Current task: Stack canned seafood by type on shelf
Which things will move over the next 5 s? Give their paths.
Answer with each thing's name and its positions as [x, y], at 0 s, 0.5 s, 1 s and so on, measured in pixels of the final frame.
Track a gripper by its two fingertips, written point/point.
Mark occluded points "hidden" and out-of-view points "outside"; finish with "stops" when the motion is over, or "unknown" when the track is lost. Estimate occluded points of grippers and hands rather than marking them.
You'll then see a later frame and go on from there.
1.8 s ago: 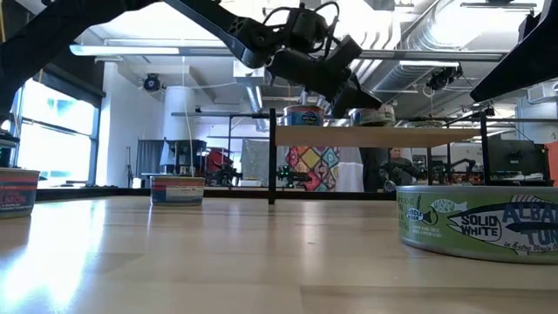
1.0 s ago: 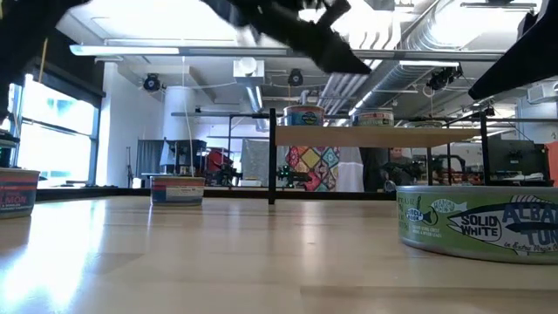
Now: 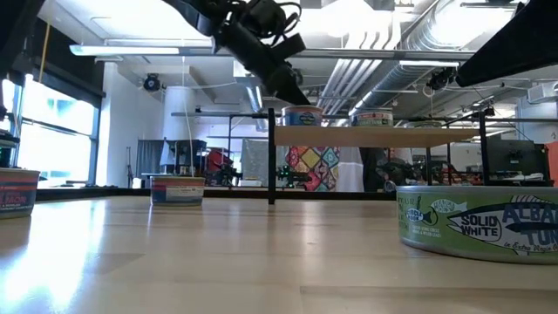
robot's left gripper: [308, 112]/[308, 112] [302, 108]/[302, 108] [307, 100]/[307, 100] [295, 47]/[295, 47] [281, 39]/[281, 39] [285, 60]/[285, 60] [299, 95]/[299, 95] [301, 90]/[301, 90] stops
robot's right gripper: [460, 75]/[458, 81] [460, 75]/[458, 81] [457, 72]/[456, 78] [451, 82]/[455, 86] outside/[556, 99] outside outside outside outside outside [452, 60]/[452, 60]

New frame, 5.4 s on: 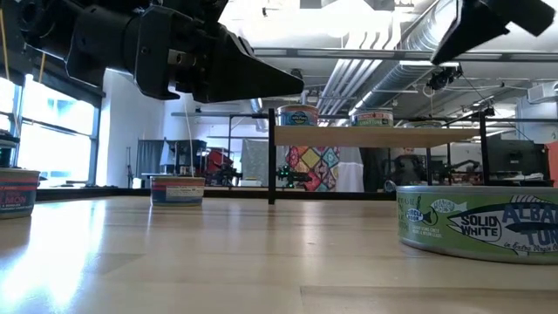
green albacore tuna can: hidden hidden hidden hidden [432, 181] [435, 199] [429, 201] [412, 202] [378, 203] [358, 203] [354, 202]
robot's left gripper: [301, 89]/[301, 89] [301, 89]/[301, 89] [302, 88]/[302, 88] [302, 88]/[302, 88] [301, 90]/[301, 90] [300, 94]/[300, 94] [301, 96]/[301, 96] [333, 116]/[333, 116] [325, 143]/[325, 143] [314, 175]/[314, 175] [320, 195]/[320, 195]
robot's right gripper: [434, 62]/[434, 62] [472, 161]/[459, 152] [462, 208]/[450, 196] [457, 204]/[457, 204] [436, 161]/[435, 161] [427, 127]/[426, 127] [465, 177]/[461, 175] [449, 201]/[432, 192] [363, 150]/[355, 143] [403, 211]/[389, 192] [371, 218]/[356, 203]

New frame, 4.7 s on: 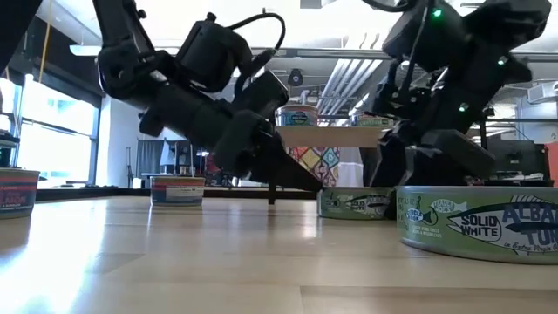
green albacore tuna can: [356, 203] [354, 201] [351, 199] [349, 196] [343, 192] [339, 188] [335, 185] [338, 185] [340, 185] [353, 176] [381, 153]
robot's left gripper: [319, 191]/[319, 191] [320, 195]/[320, 195] [309, 189]/[309, 189] [305, 183]/[305, 183] [327, 157]/[317, 171] [328, 176]/[316, 207] [339, 181]/[329, 214] [326, 197]/[320, 218] [327, 194]/[322, 213] [332, 186]/[328, 204] [334, 176]/[333, 194]
robot's right gripper: [384, 219]/[367, 201] [370, 217]/[357, 205] [372, 211]/[366, 206] [374, 206]/[367, 201] [368, 199]/[363, 197] [359, 191]/[358, 196] [348, 178]/[352, 191] [364, 192]/[364, 202] [409, 215]/[395, 199] [369, 199]/[356, 162] [349, 194]/[345, 178]

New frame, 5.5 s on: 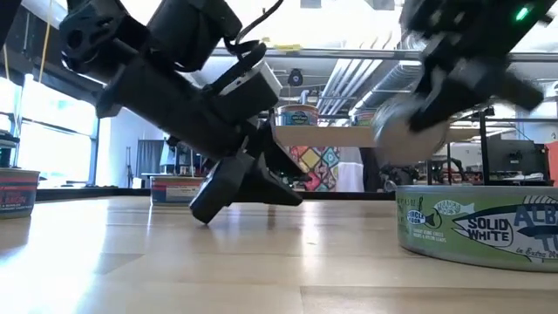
green albacore tuna can: [410, 131] [423, 116] [435, 105] [438, 113] [436, 117] [431, 121] [432, 121] [432, 121] [436, 121] [439, 121] [440, 121]
robot's right gripper: [408, 129]/[404, 119] [440, 77]/[440, 69] [435, 108]/[433, 101] [440, 117]/[436, 108] [438, 124]/[433, 112] [441, 120]/[436, 107] [422, 103]/[425, 100] [436, 114]/[436, 114] [448, 115]/[449, 115] [436, 100]/[436, 100] [369, 73]/[370, 73]

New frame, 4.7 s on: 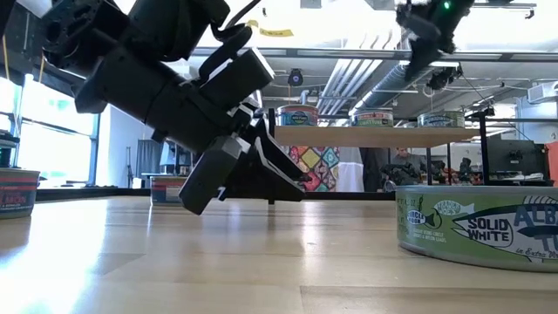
green solid white albacore can: [495, 228] [495, 228] [495, 228] [495, 228] [485, 227] [471, 227] stops
green and pink light tuna can: hidden hidden hidden hidden hidden [402, 205] [398, 204] [393, 204] [391, 203] [387, 204] [400, 205]
robot's left gripper: [299, 177]/[300, 198] [299, 177]/[300, 197] [300, 175]/[303, 194] [303, 170]/[307, 188] [303, 170]/[307, 188] [305, 167]/[310, 184] [343, 137]/[345, 140] [344, 158]/[350, 159] [343, 157]/[349, 164] [357, 174]/[364, 185] [337, 184]/[344, 199]
robot's right gripper: [407, 81]/[407, 81] [374, 64]/[374, 64] outside outside outside [431, 206]/[431, 206] [348, 153]/[349, 153] [427, 141]/[425, 145] [435, 189]/[411, 182] [432, 189]/[411, 190] [484, 177]/[444, 189]

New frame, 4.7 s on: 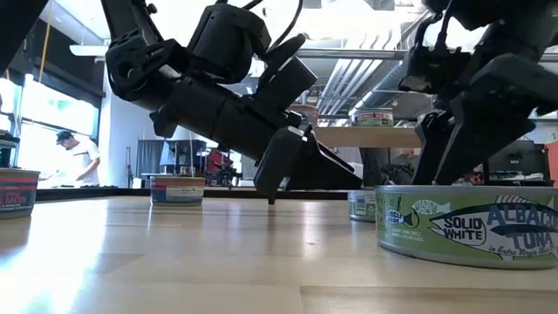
green and pink light tuna can: [385, 205] [410, 205] [399, 205] [391, 205] [390, 203] [389, 200] [381, 195] [375, 187] [375, 183] stops
robot's left gripper: [349, 178]/[356, 191] [336, 176]/[343, 190] [336, 177]/[342, 191] [337, 177]/[343, 191] [352, 155]/[352, 178] [354, 156]/[349, 185] [359, 169]/[352, 200] [362, 176]/[352, 208] [353, 188]/[347, 209] [352, 190]/[349, 205] [352, 188]/[352, 200]
robot's right gripper: [442, 187]/[419, 191] [494, 161]/[446, 175] [447, 214]/[413, 187] [412, 223]/[403, 209] [403, 200]/[403, 200] [391, 184]/[391, 184] [376, 177]/[376, 177] [366, 152]/[366, 152] [366, 152]/[366, 152] [373, 125]/[372, 125] [394, 159]/[377, 142]

